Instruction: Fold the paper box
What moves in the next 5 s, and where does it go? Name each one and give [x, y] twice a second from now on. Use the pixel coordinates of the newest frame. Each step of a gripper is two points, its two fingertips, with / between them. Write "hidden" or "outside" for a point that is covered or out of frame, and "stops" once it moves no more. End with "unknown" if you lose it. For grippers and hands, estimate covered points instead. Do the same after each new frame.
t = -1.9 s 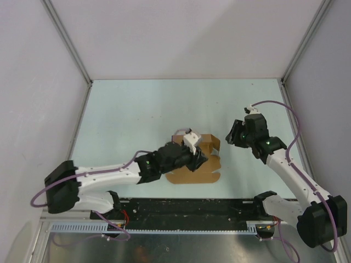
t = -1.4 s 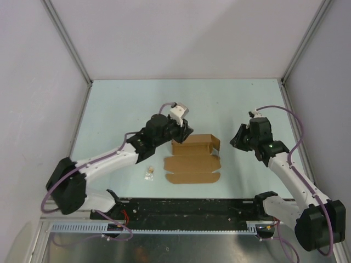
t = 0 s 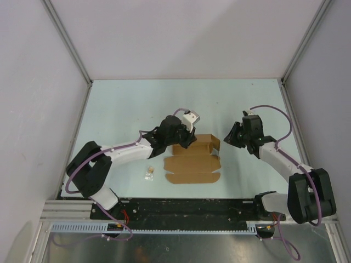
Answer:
robot's right gripper: [225, 139]/[228, 140] [223, 140]/[225, 141] [220, 142]/[222, 142] [217, 144]/[218, 145] [214, 146]/[216, 147] [211, 147]/[216, 146] [210, 148]/[215, 147] [207, 149]/[213, 147] [203, 149]/[209, 147] [203, 150]/[209, 147] [201, 148]/[209, 144]

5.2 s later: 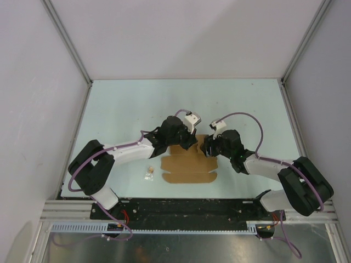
robot's left gripper: [196, 140]/[197, 141] [197, 139]/[198, 139] [196, 139]/[197, 140] [193, 132]/[194, 133] [193, 133]/[194, 134] [193, 135]/[194, 136] stops
robot's right gripper: [201, 147]/[208, 143] [201, 145]/[207, 143] [202, 144]/[206, 142] [202, 144]/[206, 142] [201, 144]/[205, 142] [200, 143]/[204, 142] [198, 144]/[202, 142] stops

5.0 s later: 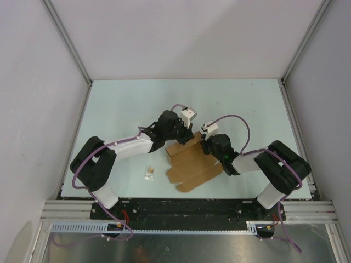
robot's left gripper: [194, 137]/[194, 137] [193, 137]/[193, 137] [189, 139]/[190, 139] [181, 138]/[181, 138] [179, 147]/[179, 147] [179, 151]/[179, 151] [177, 155]/[177, 155] [177, 155]/[177, 155] [177, 155]/[177, 155] [182, 134]/[182, 134] [184, 137]/[184, 137]
robot's right gripper: [200, 141]/[201, 140] [196, 142]/[201, 139] [200, 147]/[206, 143] [205, 142]/[205, 142] [196, 137]/[196, 137] [195, 139]/[195, 139] [194, 139]/[194, 139] [196, 142]/[196, 142] [197, 142]/[197, 142] [209, 133]/[216, 132] [221, 164]/[232, 169]

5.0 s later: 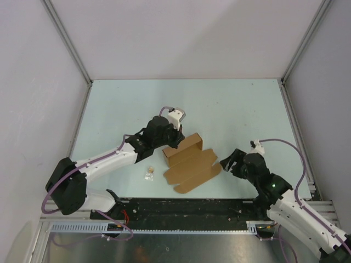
robot's left gripper: [184, 137]/[184, 137] [183, 138]/[183, 138] [182, 138]/[182, 138] [182, 138]/[182, 138] [181, 139]/[181, 139] [181, 139]/[181, 139] [165, 146]/[170, 147] [168, 162]/[174, 163] [167, 161]/[173, 162] [167, 162]/[173, 162] [162, 165]/[176, 166]
robot's right gripper: [221, 162]/[232, 167] [218, 167]/[227, 172] [216, 165]/[222, 169] [216, 164]/[220, 167] [217, 164]/[218, 164] [217, 168]/[217, 168] [214, 169]/[219, 169] [213, 167]/[220, 168] [210, 163]/[214, 164] [211, 167]/[214, 168] [211, 169]/[212, 169]

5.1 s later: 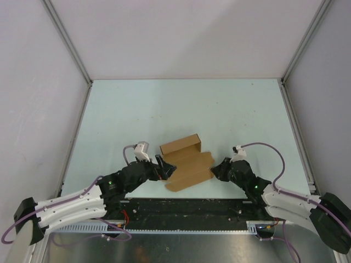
brown cardboard box: [186, 162] [192, 154] [194, 156] [193, 156] [196, 156] [197, 156] [197, 156] [197, 157] [196, 157] [195, 158] [190, 156]
robot's left gripper: [161, 166]/[175, 166] [161, 174]/[176, 173] [164, 173]/[173, 170] [171, 174]/[173, 174] [179, 173]/[179, 173] [180, 171]/[181, 171] [177, 171]/[182, 172] [179, 171]/[187, 174] [179, 172]/[188, 175] [170, 162]/[181, 163] [154, 151]/[164, 151]

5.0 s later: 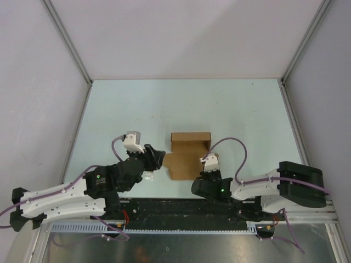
brown cardboard box: [190, 156] [187, 157] [184, 159] [182, 159] [181, 159] [182, 159] [182, 159] [185, 158] [188, 156] stops
robot's left gripper: [155, 151]/[164, 151] [153, 153]/[163, 153] [153, 153]/[163, 153] [152, 153]/[163, 153] [154, 155]/[166, 155] [151, 168]/[163, 169] [158, 175]/[164, 175] [163, 174]/[165, 174] [168, 170]/[170, 171] stops
robot's right gripper: [210, 171]/[210, 171] [204, 171]/[204, 171] [203, 173]/[203, 173] [198, 175]/[202, 173] [191, 171]/[203, 169] [208, 162]/[220, 162] [210, 161]/[222, 162] [212, 161]/[223, 162] [215, 163]/[226, 164] [220, 162]/[231, 164] [220, 163]/[231, 165]

